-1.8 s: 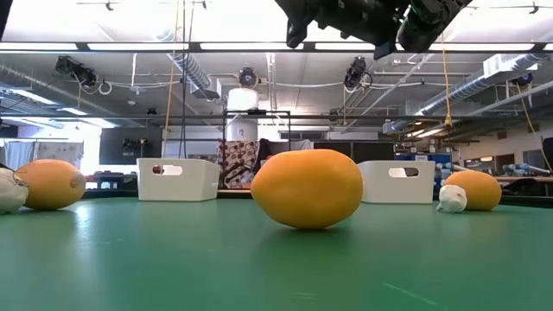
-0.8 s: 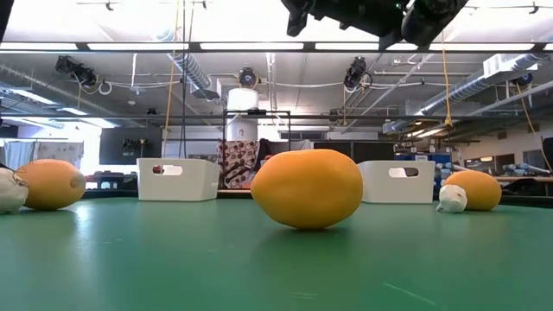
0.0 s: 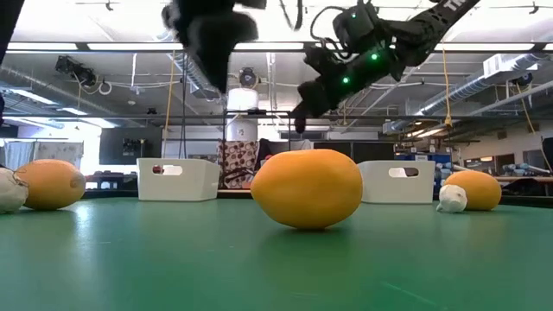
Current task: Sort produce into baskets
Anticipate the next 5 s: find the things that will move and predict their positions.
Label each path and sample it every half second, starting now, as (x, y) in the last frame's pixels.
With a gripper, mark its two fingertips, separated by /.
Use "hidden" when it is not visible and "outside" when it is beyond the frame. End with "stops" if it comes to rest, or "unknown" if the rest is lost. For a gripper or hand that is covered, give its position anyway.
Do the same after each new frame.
orange oval fruit: (49, 184) (49, 184) (49, 184) (49, 184) (49, 184) (49, 184) (49, 184) (49, 184) (72, 172) (183, 105) (256, 60)
robot's left gripper: (214, 88)/(222, 96) (212, 118)/(217, 124) (128, 114)/(121, 118) (173, 151)/(167, 152) (129, 142)/(123, 140) (82, 121)/(73, 114) (77, 137)/(60, 128) (66, 168)/(35, 171) (53, 188)/(34, 195) (194, 123)/(202, 120) (246, 68)/(262, 52)
robot's right gripper: (291, 115)/(292, 114) (297, 127)/(302, 128) (290, 113)/(295, 120) (294, 89)/(292, 104) (301, 84)/(300, 98) (301, 84)/(299, 98) (301, 84)/(298, 97) (301, 84)/(298, 98) (301, 84)/(299, 99) (307, 78)/(301, 102) (289, 8)/(284, 35)

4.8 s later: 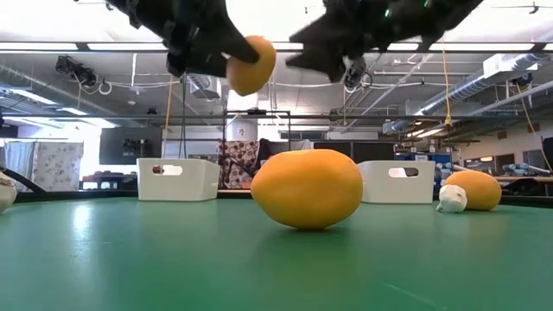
orange oval fruit: (251, 66) (263, 51) (276, 36) (299, 51) (331, 86) (362, 120) (381, 162) (389, 181) stops
robot's left gripper: (244, 76)/(257, 60) (254, 52)/(269, 35) (263, 42)/(276, 19) (281, 36)/(294, 13) (276, 51)/(292, 26) (259, 87)/(279, 66) (258, 92)/(277, 71) (198, 119)/(211, 112) (88, 106)/(15, 45) outside outside
robot's right gripper: (291, 40)/(287, 63) (284, 2)/(281, 26) outside/(280, 19) (288, 6)/(282, 30) (286, 23)/(287, 42) (344, 112)/(356, 112) (367, 158)/(382, 157) (359, 130)/(375, 133) (340, 109)/(351, 118) (329, 108)/(339, 118) (329, 113)/(338, 122)

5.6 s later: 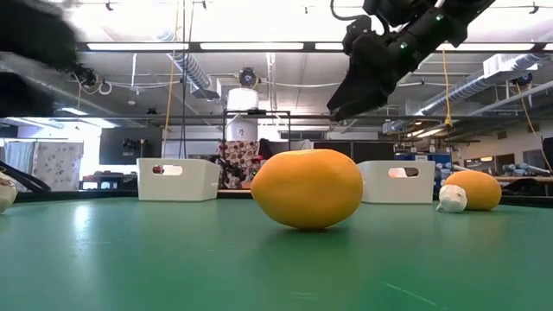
yellow lemon: hidden (243, 64) (292, 51) (297, 60) (317, 86) (361, 140) (378, 150) hidden hidden hidden hidden
orange oval fruit: (307, 189) (307, 189) (307, 189) (307, 189) (307, 189) (307, 189) (307, 189) (306, 189) (306, 188) (318, 169) (356, 83)
robot's left gripper: outside (239, 77)/(249, 79) (286, 60)/(303, 61) (292, 65)/(308, 68) (291, 88)/(314, 90) (285, 86)/(310, 96) (303, 101)/(328, 98) (307, 142)/(325, 131) (296, 201)/(312, 202) (309, 186)/(325, 193) (340, 86)/(360, 97)
robot's right gripper: (329, 107)/(335, 120) (309, 37)/(303, 81) (297, 31)/(297, 71) (297, 42)/(298, 68) (315, 102)/(320, 113) (356, 148)/(366, 144) (376, 157)/(392, 149) (365, 149)/(380, 143) (357, 109)/(367, 115) (374, 90)/(373, 112) (368, 46)/(354, 89)

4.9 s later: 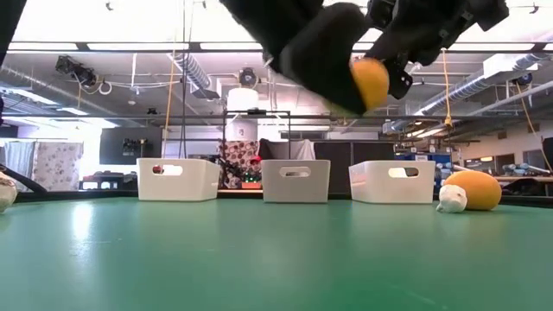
orange oval fruit: (356, 88) (354, 61) (365, 110) (376, 134) (387, 159) (396, 179) stops
orange oval fruit: (472, 190) (472, 190) (472, 190) (472, 190) (472, 190) (472, 190) (472, 190) (472, 190) (465, 190) (436, 166) (390, 125)
robot's left gripper: (343, 101)/(362, 111) (341, 71)/(361, 84) (335, 80)/(361, 93) (331, 129)/(357, 139) (332, 126)/(358, 137) (380, 123)/(410, 125) (410, 129)/(437, 124) (402, 127)/(425, 127) (375, 96)/(396, 92) (316, 71)/(329, 65) (266, 34)/(277, 21)
robot's right gripper: (367, 59)/(356, 96) (356, 32)/(344, 77) (361, 101)/(361, 115) (378, 138)/(391, 135) (379, 144)/(396, 140) (399, 133)/(405, 142) (509, 134)/(497, 142) (478, 163)/(466, 158) (479, 197)/(469, 182) (455, 187)/(452, 179) (378, 122)/(390, 122)

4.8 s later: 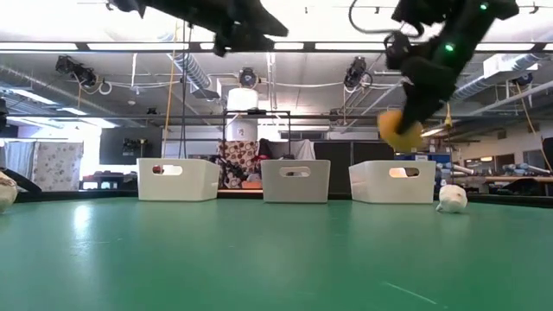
orange oval fruit: (400, 130) (380, 120) hidden hidden hidden hidden hidden hidden hidden hidden hidden
yellow lemon: hidden hidden hidden hidden hidden hidden hidden hidden (442, 119) (373, 123) hidden
robot's left gripper: (277, 46)/(288, 34) (265, 35)/(275, 24) (265, 34)/(275, 24) (266, 31)/(276, 20) (266, 31)/(276, 21) (266, 31)/(276, 20) (266, 31)/(276, 20) (265, 32)/(276, 21) (265, 34)/(275, 23) (254, 59)/(264, 52) (239, 88)/(247, 84)
robot's right gripper: (399, 134)/(405, 135) (374, 127)/(392, 126) (386, 119)/(403, 128) (507, 122)/(513, 141) outside outside outside outside (402, 110)/(406, 107) (369, 134)/(378, 128) (374, 145)/(388, 139)

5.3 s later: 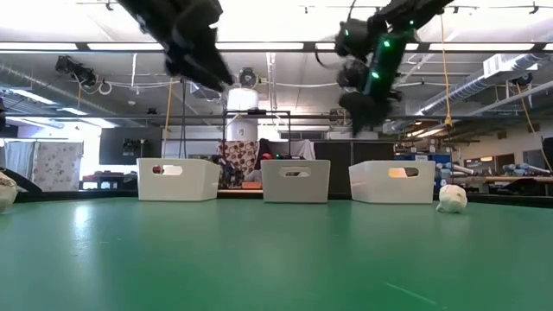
white garlic bulb: (1, 192) (1, 192) (1, 192) hidden hidden hidden hidden hidden hidden (151, 151) (171, 147)
robot's left gripper: (224, 91)/(233, 84) (107, 121)/(115, 119) (5, 171)/outside outside outside outside outside outside (64, 153)/(64, 154) (149, 130)/(149, 130) (159, 143)/(160, 143)
robot's right gripper: (353, 138)/(370, 132) (276, 60)/(282, 78) (280, 43)/(279, 63) (281, 45)/(280, 65) (281, 44)/(279, 64) (282, 48)/(281, 67) (283, 49)/(281, 68) (283, 48)/(281, 68) (299, 91)/(305, 99) (318, 118)/(325, 123) (329, 127)/(337, 136)

